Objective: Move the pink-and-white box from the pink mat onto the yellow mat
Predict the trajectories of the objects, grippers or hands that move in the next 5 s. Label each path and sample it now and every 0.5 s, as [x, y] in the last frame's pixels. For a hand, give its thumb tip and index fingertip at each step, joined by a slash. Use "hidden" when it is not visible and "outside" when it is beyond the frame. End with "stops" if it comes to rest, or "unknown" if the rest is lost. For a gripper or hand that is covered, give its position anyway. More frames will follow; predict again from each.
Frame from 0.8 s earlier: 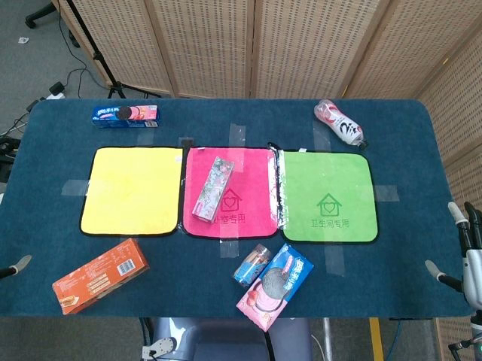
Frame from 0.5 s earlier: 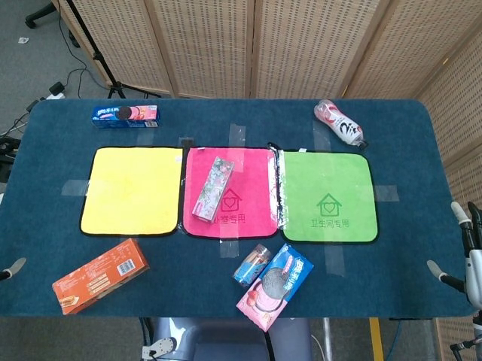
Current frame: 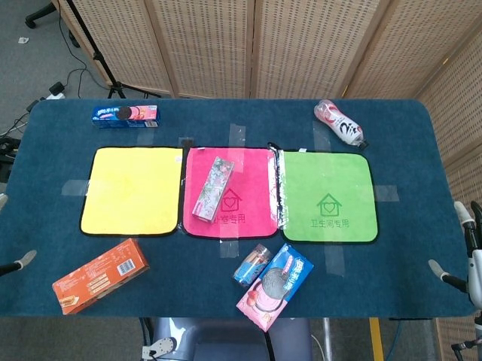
pink-and-white patterned box: [213, 190] [213, 190] [213, 190] [213, 190] [212, 188] [198, 185] [168, 183] [141, 185] [130, 186] stops
left robot hand: [35, 252]/[6, 196] [131, 216]/[140, 185] [196, 211]/[221, 186] [218, 215]/[241, 199] [217, 211]/[233, 202] [199, 207]/[211, 195] [169, 203]/[180, 188] [141, 199]/[154, 185] [121, 194]/[136, 178] [110, 166]/[126, 138] [44, 229]/[14, 173]
right robot hand: [431, 261]/[456, 202] [433, 259]/[461, 200] [436, 256]/[465, 198] [439, 254]/[469, 196] [438, 253]/[468, 196] [435, 255]/[463, 197] [432, 255]/[459, 197] [431, 256]/[457, 197] [427, 256]/[452, 198] [426, 257]/[450, 199] [423, 259]/[445, 200]

